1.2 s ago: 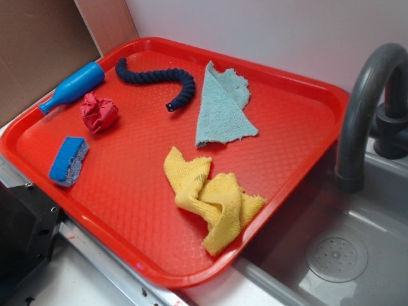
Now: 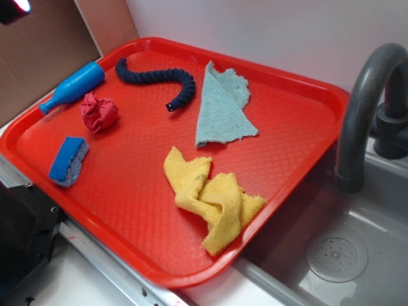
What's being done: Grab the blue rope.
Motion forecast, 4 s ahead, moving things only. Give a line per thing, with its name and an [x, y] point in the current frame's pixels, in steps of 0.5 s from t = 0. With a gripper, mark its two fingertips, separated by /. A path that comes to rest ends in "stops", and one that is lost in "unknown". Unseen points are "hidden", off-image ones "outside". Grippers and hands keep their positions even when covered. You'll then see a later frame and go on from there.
dark blue rope: [163, 76] [163, 76] [163, 76] [163, 76] [163, 76] [163, 75] [164, 69] [165, 63] [155, 47]
robot's right gripper: [27, 6]/outside [69, 32]/[109, 4] [97, 57]/[130, 33] [113, 72]/[144, 49] [127, 88]/[158, 67] [135, 90]/[159, 73] [141, 88]/[154, 79] [132, 66]/[147, 58] outside

